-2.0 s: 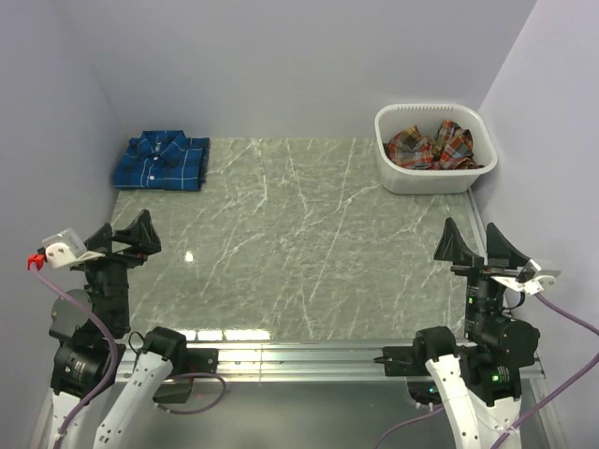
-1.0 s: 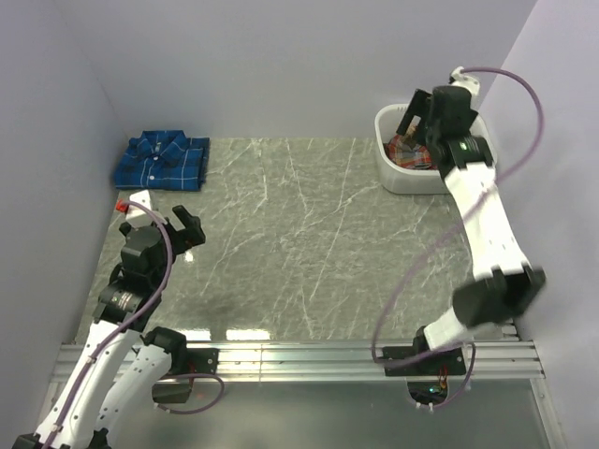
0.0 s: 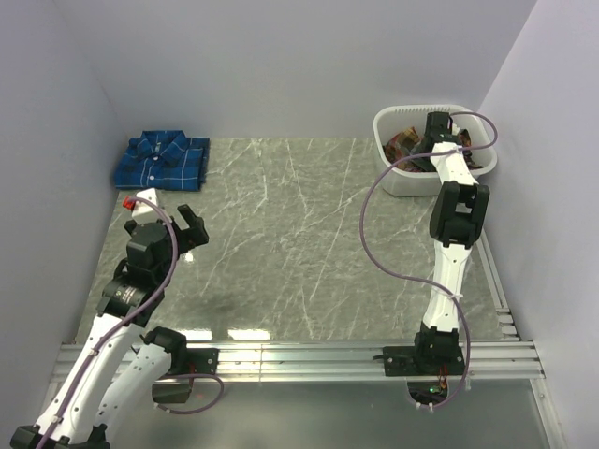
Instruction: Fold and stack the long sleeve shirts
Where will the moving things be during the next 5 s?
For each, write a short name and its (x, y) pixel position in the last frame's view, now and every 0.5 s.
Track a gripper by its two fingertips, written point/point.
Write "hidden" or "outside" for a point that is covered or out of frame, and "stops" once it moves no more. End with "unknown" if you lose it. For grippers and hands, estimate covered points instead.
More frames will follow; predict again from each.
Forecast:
red plaid shirt: (431, 152) (430, 150) (399, 105) (325, 117) (241, 170) (230, 196) (263, 202) (288, 208) stops
robot's left gripper: (167, 228)/(201, 219) (168, 228)/(201, 219) (166, 228)/(199, 218) (157, 228)/(191, 217) (142, 232)/(175, 217) (148, 229)/(181, 215) (181, 230)/(213, 221) (201, 237)/(231, 227) (201, 238)/(230, 228) (205, 243)/(234, 231) (210, 251)/(234, 233)
robot's right gripper: (416, 167)/(418, 168) (426, 132)/(426, 132) (432, 17)/(432, 17) (318, 24)/(318, 24) (206, 106)/(206, 106) (302, 148)/(310, 151) (320, 189)/(344, 193) (302, 215)/(325, 219) (354, 224)/(364, 228) (349, 229)/(355, 232) (347, 232)/(350, 233)

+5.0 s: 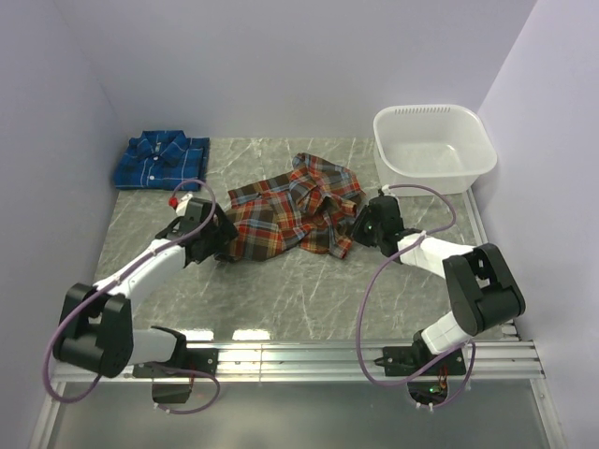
red plaid shirt: (290, 210) (291, 209) (267, 209) (283, 228) (287, 235) (288, 236) (286, 235) (289, 236) (293, 242) (296, 249) (296, 249)
robot's left gripper: (211, 251)/(235, 234) (214, 222)/(214, 222) (184, 208)/(184, 208) (256, 267)/(256, 267) (303, 281)/(322, 285) (203, 232)/(228, 216) (179, 254)/(202, 237) (179, 254)/(201, 236) (184, 257)/(205, 238) (194, 240)/(213, 222) (215, 247)/(231, 230)
robot's right gripper: (348, 232)/(350, 233) (354, 218)/(354, 218) (367, 202)/(367, 202) (372, 223)/(388, 229) (342, 219)/(362, 219) (283, 283)/(300, 273) (272, 297)/(286, 283) (306, 297)/(306, 297) (341, 309)/(343, 308) (340, 258)/(364, 259) (345, 263)/(364, 271)

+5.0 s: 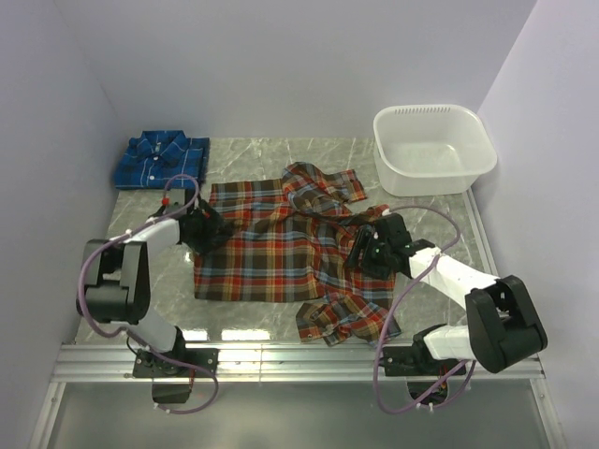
red plaid shirt: (296, 249) (286, 259) (278, 268) stops
robot's left gripper: (214, 248)/(230, 230) (180, 280)/(192, 256) (175, 252)/(192, 229) (200, 229)/(221, 213) (201, 240)/(223, 225) (200, 240)/(222, 226) (196, 240)/(219, 227) (189, 248)/(212, 234) (183, 237)/(206, 221) (208, 217)/(229, 203) (200, 232)/(217, 214)
robot's right gripper: (345, 265)/(365, 273) (325, 292)/(347, 296) (335, 252)/(360, 248) (344, 234)/(369, 222) (324, 235)/(340, 220) (317, 245)/(330, 229) (337, 223)/(337, 223) (385, 190)/(385, 190) (364, 192)/(383, 193) (334, 235)/(352, 239) (334, 242)/(352, 254)

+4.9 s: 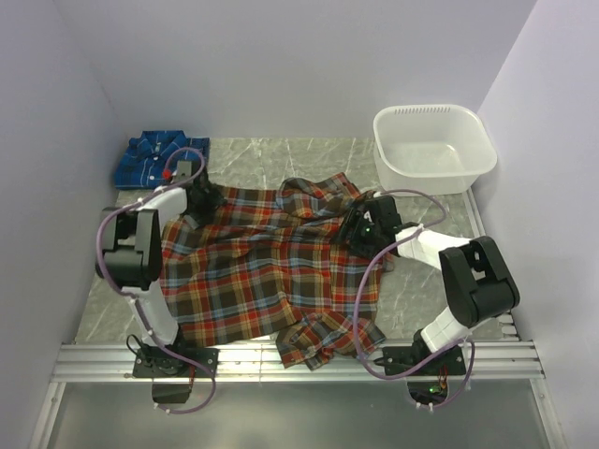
robot's left gripper: (205, 225)/(223, 208) (180, 259)/(195, 236) (205, 225)/(228, 211) (247, 238)/(272, 230) (262, 249)/(287, 246) (260, 256)/(285, 252) (259, 257)/(285, 254) (258, 260)/(283, 257) (250, 262)/(278, 257) (211, 228)/(234, 215) (198, 234)/(216, 218)
robot's right gripper: (332, 242)/(350, 253) (344, 254)/(365, 265) (315, 197)/(337, 194) (302, 198)/(321, 196) (298, 205)/(315, 203) (295, 223)/(304, 221) (298, 211)/(299, 210) (319, 183)/(319, 183) (330, 139)/(347, 140) (333, 195)/(346, 198) (338, 235)/(349, 241)

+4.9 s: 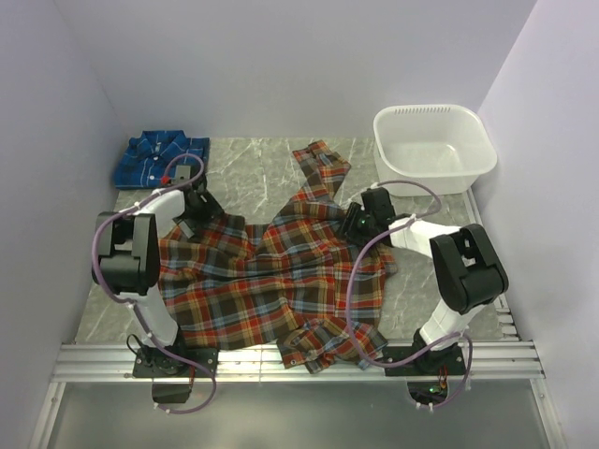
red plaid shirt: (280, 272) (278, 268) (278, 268) (278, 268) (278, 268) (278, 268) (278, 268) (278, 268) (275, 261) (271, 253) (272, 255)
robot's left gripper: (200, 235)/(219, 220) (183, 235)/(197, 215) (163, 233)/(180, 210) (166, 228)/(180, 209) (169, 228)/(180, 215) (173, 222)/(174, 221) (173, 222)/(173, 222) (172, 222)/(172, 222) (166, 200)/(166, 200) (167, 167)/(167, 167) (173, 189)/(173, 189)
robot's right gripper: (336, 235)/(348, 241) (353, 239)/(365, 250) (359, 225)/(380, 233) (357, 213)/(381, 215) (348, 215)/(372, 214) (333, 200)/(355, 196) (328, 197)/(345, 193) (331, 207)/(335, 207) (340, 187)/(340, 187) (346, 157)/(346, 157) (352, 177)/(352, 177)

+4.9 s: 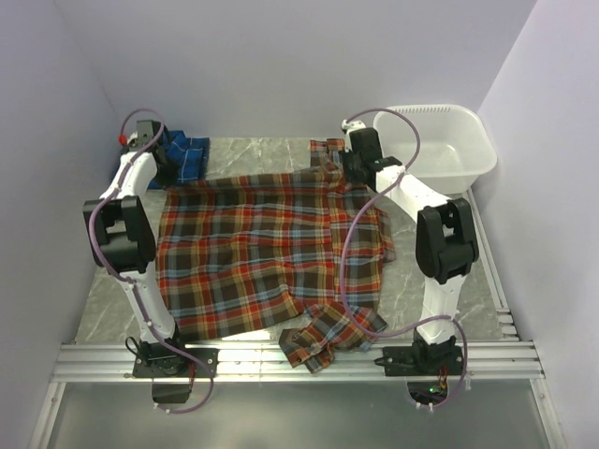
red plaid shirt: (271, 254) (273, 261) (274, 263) (275, 265) (275, 265) (275, 266) (274, 267) (274, 266) (274, 264) (272, 255) (271, 251)
robot's left gripper: (173, 183)/(173, 183) (170, 202)/(170, 202) (170, 236)/(175, 229) (176, 218)/(194, 200) (190, 236)/(207, 221) (187, 252)/(206, 236) (180, 242)/(202, 225) (191, 232)/(212, 216) (193, 228)/(213, 211) (192, 208)/(211, 191) (196, 198)/(218, 183)
robot's right gripper: (351, 174)/(351, 174) (355, 191)/(355, 191) (350, 223)/(367, 224) (346, 197)/(361, 200) (344, 217)/(352, 220) (348, 236)/(357, 237) (337, 175)/(357, 182) (333, 178)/(350, 187) (348, 206)/(365, 213) (347, 203)/(363, 210) (309, 200)/(329, 198)

